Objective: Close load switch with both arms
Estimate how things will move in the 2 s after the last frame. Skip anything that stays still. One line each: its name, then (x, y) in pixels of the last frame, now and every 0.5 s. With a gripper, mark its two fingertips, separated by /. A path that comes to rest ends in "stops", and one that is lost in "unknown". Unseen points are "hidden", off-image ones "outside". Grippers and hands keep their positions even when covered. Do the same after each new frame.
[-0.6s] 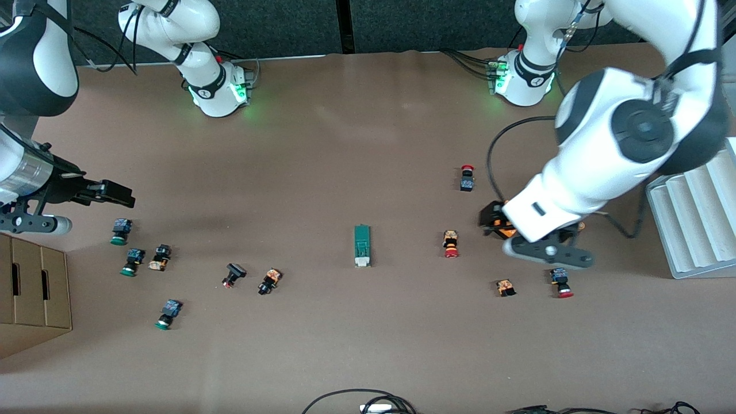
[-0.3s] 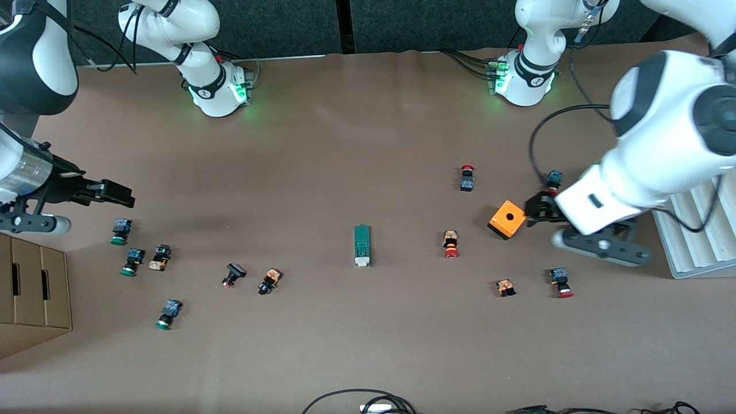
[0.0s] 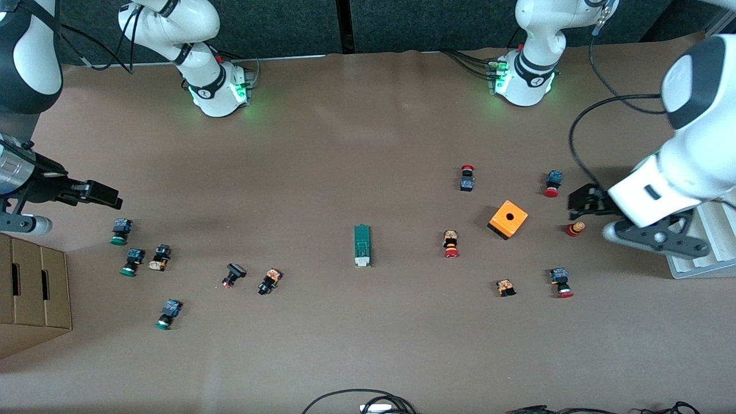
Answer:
robot's left gripper: (574, 217)/(622, 228) (610, 193)/(658, 199) (606, 184)/(653, 190) stops

